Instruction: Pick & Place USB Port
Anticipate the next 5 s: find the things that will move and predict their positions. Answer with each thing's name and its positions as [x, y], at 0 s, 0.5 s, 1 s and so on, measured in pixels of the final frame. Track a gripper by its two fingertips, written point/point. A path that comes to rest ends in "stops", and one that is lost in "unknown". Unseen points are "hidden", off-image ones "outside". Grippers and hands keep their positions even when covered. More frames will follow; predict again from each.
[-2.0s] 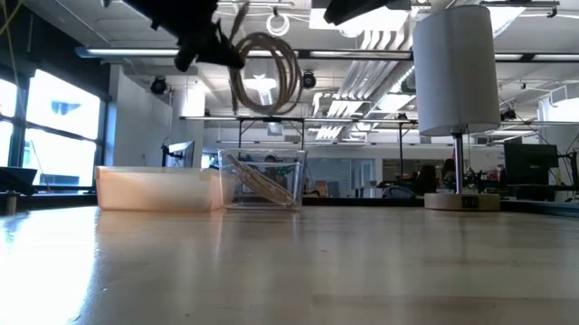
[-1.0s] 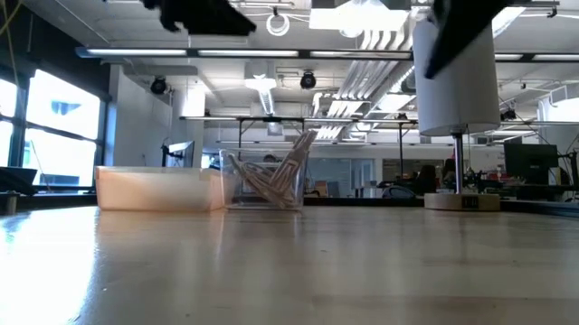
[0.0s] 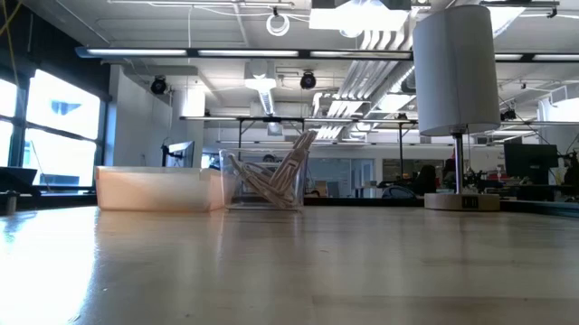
robot's right gripper: outside outside outside outside outside outside [529, 12]/[527, 14] outside outside outside outside

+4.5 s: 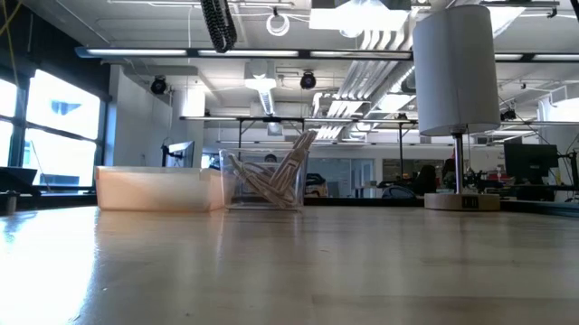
black braided cable: [216, 14] [207, 13] [198, 13] [175, 8] [161, 12] [163, 23] [177, 35] [200, 39] [173, 17] [167, 49] [172, 131]
robot's left gripper: outside outside outside outside outside outside outside outside outside [189, 42]/[189, 42] [187, 83]/[187, 86]

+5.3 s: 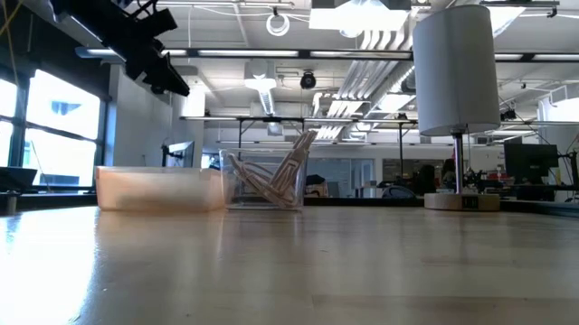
blue coiled cable: hidden hidden hidden hidden hidden hidden [550, 210] [398, 143] [253, 18] [204, 22] [192, 22]
robot's left gripper: [188, 87]/[188, 91] [190, 84]/[182, 83] [180, 99]/[171, 98] [179, 120]/[170, 122] [179, 118]/[169, 120] [178, 115]/[165, 114] [174, 70]/[150, 62] [197, 30]/[179, 23] [192, 21]/[172, 15] [178, 15]/[149, 11] [171, 15]/[146, 14]
robot's right gripper: outside [409, 43]/[414, 45] outside outside outside outside outside [398, 132]/[398, 132] outside outside outside

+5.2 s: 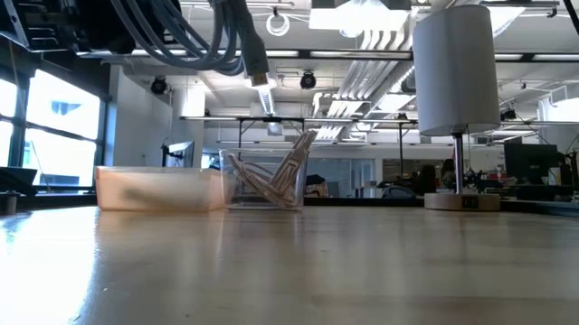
blue coiled cable: [187, 22] [191, 19] [202, 26] [215, 30] [223, 32] [195, 27] [166, 31] [178, 41] [204, 58] [254, 74] [269, 127]
robot's left gripper: [167, 6]/[150, 5] [163, 2]/[162, 2] [174, 21]/[174, 21] [182, 38]/[182, 38] [186, 29]/[171, 29] [177, 10]/[136, 8] outside outside [198, 32]/[196, 32] [264, 51]/[264, 51] [277, 120]/[278, 121]
robot's right gripper: outside outside outside outside outside outside outside outside [324, 75]/[332, 71] [363, 73]/[374, 66] [406, 120]/[412, 105]

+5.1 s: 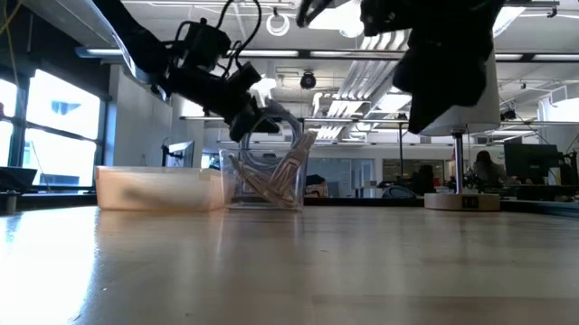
blue coiled cable: [271, 139] [270, 134] [268, 133] [266, 132] [268, 130] [269, 128] [272, 123] [277, 114] [281, 109] [273, 122] [269, 137]
robot's left gripper: [277, 128]/[278, 129] [283, 109]/[285, 114] [281, 103]/[280, 107] [285, 108]/[284, 113] [283, 105]/[285, 111] [288, 103]/[290, 107] [283, 111]/[283, 116] [291, 98]/[290, 108] [297, 73]/[296, 87] [267, 106]/[279, 101] [275, 102]/[292, 85]
robot's right gripper: [413, 130]/[419, 114] [419, 140]/[423, 123] [421, 140]/[425, 123] [427, 139]/[430, 122] [432, 137]/[434, 120] [436, 135]/[438, 118] [438, 131]/[439, 119] [439, 133]/[440, 122] [444, 136]/[444, 124] [447, 137]/[446, 126] [452, 140]/[451, 129]

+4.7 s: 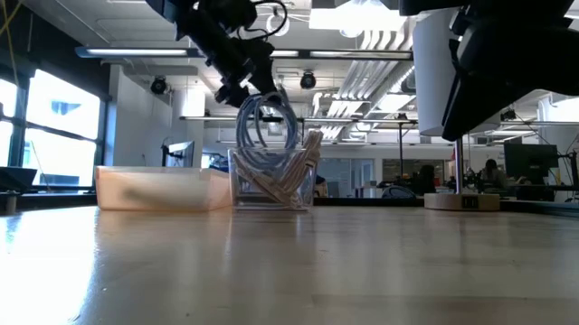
blue coiled cable: [267, 131] [271, 142] [266, 158] [263, 172] stops
robot's left gripper: [261, 115]/[277, 104] [279, 90]/[293, 71] [229, 2]/outside [135, 11]/outside [144, 1]/outside [135, 10]/outside outside outside outside outside outside
robot's right gripper: [447, 138]/[447, 126] [455, 140]/[453, 129] [448, 134]/[446, 123] [430, 139]/[429, 128] [440, 147]/[437, 136] [445, 151]/[441, 141] [451, 159]/[446, 149] [437, 162]/[434, 154] [436, 164]/[434, 158] [436, 166]/[432, 162] [400, 130]/[400, 140]

